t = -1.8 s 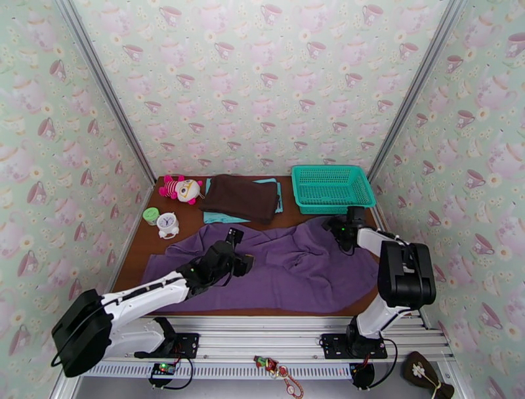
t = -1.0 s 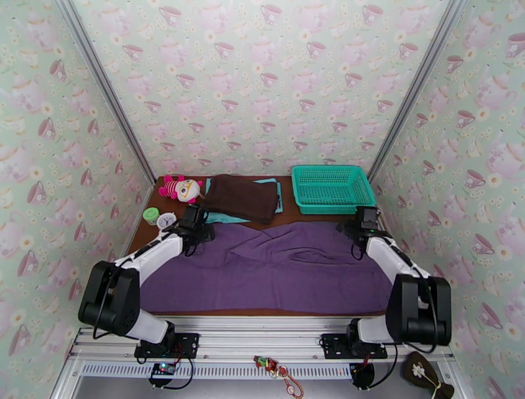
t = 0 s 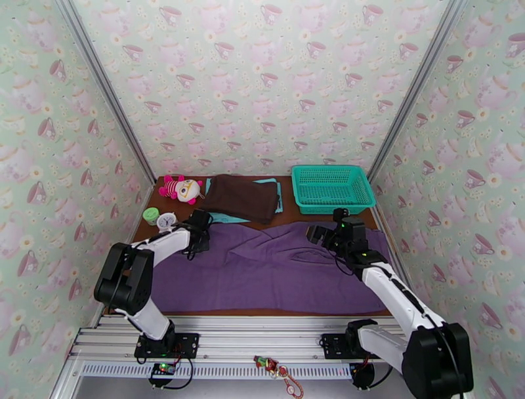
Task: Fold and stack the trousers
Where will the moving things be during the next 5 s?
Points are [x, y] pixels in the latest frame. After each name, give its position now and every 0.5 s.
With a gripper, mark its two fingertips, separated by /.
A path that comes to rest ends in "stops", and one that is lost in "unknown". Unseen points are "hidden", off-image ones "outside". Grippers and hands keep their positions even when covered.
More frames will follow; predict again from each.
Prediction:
purple trousers: [267, 269] [265, 264] [263, 262] [262, 262] [262, 262] [262, 262] [262, 262] [262, 262] [262, 262] [264, 261] [266, 257]
left gripper: [208, 244]/[206, 250] [193, 215]/[191, 218] [185, 203]/[184, 205] [183, 203]/[181, 205] [180, 203]/[178, 206] [177, 203]/[176, 206] [177, 203]/[175, 206] [177, 203]/[175, 206] [177, 203]/[176, 205] [174, 204]/[172, 207] [163, 206]/[162, 208]
right gripper: [309, 227]/[308, 240] [312, 231]/[310, 243] [318, 229]/[315, 240] [327, 223]/[324, 233] [338, 220]/[336, 229] [349, 217]/[347, 226] [357, 217]/[356, 225] [364, 219]/[362, 228] [370, 221]/[368, 230] [370, 221]/[371, 223] [381, 210]/[381, 213]

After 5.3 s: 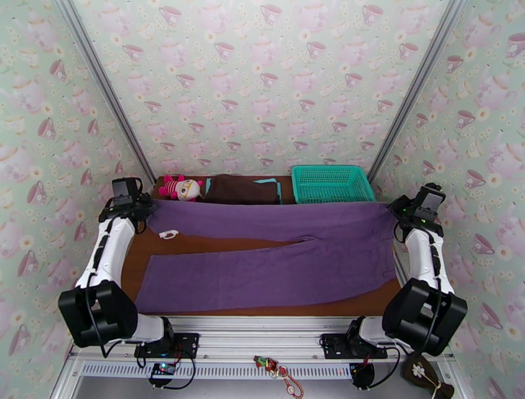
purple trousers: [267, 255] [267, 262] [267, 264] [267, 267] [266, 271] [263, 274] [261, 275] [261, 276] [261, 277] [262, 268] [262, 259]
left gripper: [156, 206]/[154, 209] [158, 223]/[157, 226] [153, 237]/[152, 240] [152, 245]/[150, 248] [151, 255]/[150, 257] [152, 264]/[151, 266] [162, 266]/[160, 269] [183, 261]/[181, 265] [203, 256]/[202, 261] [205, 244]/[204, 249] [201, 234]/[199, 241]
right gripper: [388, 207]/[389, 209] [382, 212]/[383, 214] [385, 216]/[386, 218] [384, 222]/[385, 225] [383, 230]/[384, 232] [382, 239]/[383, 241] [366, 244]/[366, 247] [322, 246]/[323, 250] [278, 248]/[279, 252] [269, 239]/[270, 244] [269, 233]/[270, 239]

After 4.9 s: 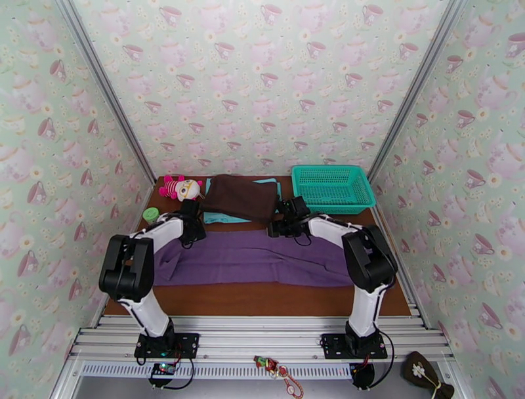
left gripper: [203, 233]/[202, 238] [192, 240]/[188, 251] [190, 249]/[185, 259] [188, 259]/[182, 267] [186, 258]/[180, 267] [183, 257]/[177, 266] [182, 258]/[176, 267] [184, 267]/[180, 273] [176, 269]/[173, 273] [165, 265]/[163, 268] [170, 253]/[170, 259]
right gripper: [270, 230]/[271, 235] [263, 245]/[266, 255] [266, 249]/[269, 258] [268, 253]/[272, 261] [268, 253]/[272, 262] [268, 254]/[272, 263] [267, 255]/[272, 264] [266, 255]/[272, 265] [266, 255]/[272, 266] [265, 257]/[271, 268] [272, 257]/[275, 269]

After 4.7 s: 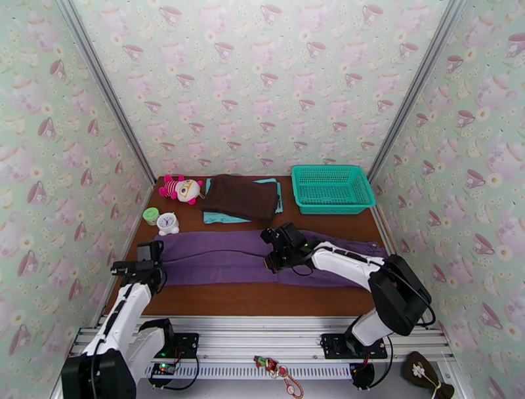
left gripper: [162, 263]/[160, 266] [176, 247]/[177, 254] [190, 231]/[195, 241] [207, 235]/[211, 247] [208, 234]/[211, 247] [199, 231]/[202, 243] [185, 231]/[190, 241] [174, 230]/[180, 240] [176, 228]/[181, 238] [175, 225]/[178, 234] [173, 228]/[175, 236]
right gripper: [265, 259]/[270, 270] [276, 256]/[279, 268] [287, 253]/[288, 266] [303, 249]/[301, 260] [301, 246]/[299, 258] [292, 246]/[290, 259] [289, 247]/[287, 259] [293, 244]/[291, 257] [291, 239]/[289, 252] [281, 237]/[280, 250] [280, 237]/[279, 250]

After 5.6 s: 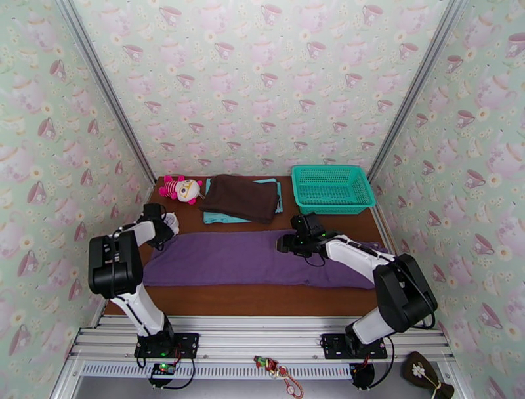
left gripper: [170, 231]/[171, 237] [170, 231]/[171, 235] [168, 231]/[169, 234] [166, 230]/[167, 233] [167, 230]/[169, 236] [170, 232]/[171, 236] [167, 231]/[167, 235] [164, 227]/[164, 231] [162, 234]/[164, 240] [160, 240]/[163, 248] [160, 245]/[164, 252]
right gripper: [279, 238]/[277, 250] [276, 239]/[276, 251] [276, 240]/[275, 252] [276, 240]/[275, 253] [275, 241]/[274, 253] [275, 241]/[274, 253] [276, 244]/[275, 256] [273, 245]/[273, 257] [261, 250]/[262, 262] [248, 255]/[250, 267] [243, 256]/[246, 269]

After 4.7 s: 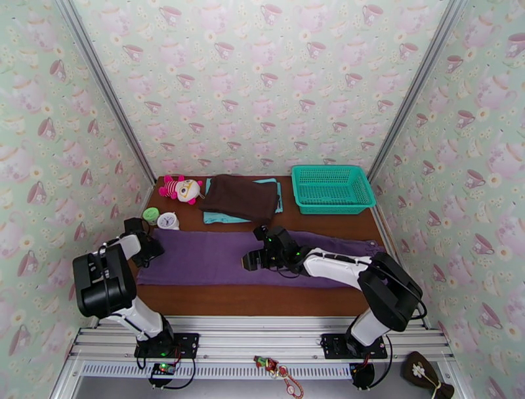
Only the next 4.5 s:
purple trousers: [259, 259] [260, 260] [259, 257] [261, 257] [265, 259] [270, 261] stops
left gripper: [159, 243]/[163, 252] [161, 247]/[164, 252] [161, 239]/[161, 242] [178, 231]/[178, 235] [208, 230]/[208, 233] [238, 228]/[237, 231] [258, 230]/[257, 234] [270, 235]/[270, 241] [249, 257]/[247, 269] [259, 263]/[258, 276]
right gripper: [243, 257]/[245, 269] [244, 257]/[247, 269] [251, 249]/[253, 262] [260, 243]/[261, 257] [267, 243]/[268, 257] [274, 242]/[275, 256] [277, 242]/[278, 256] stops

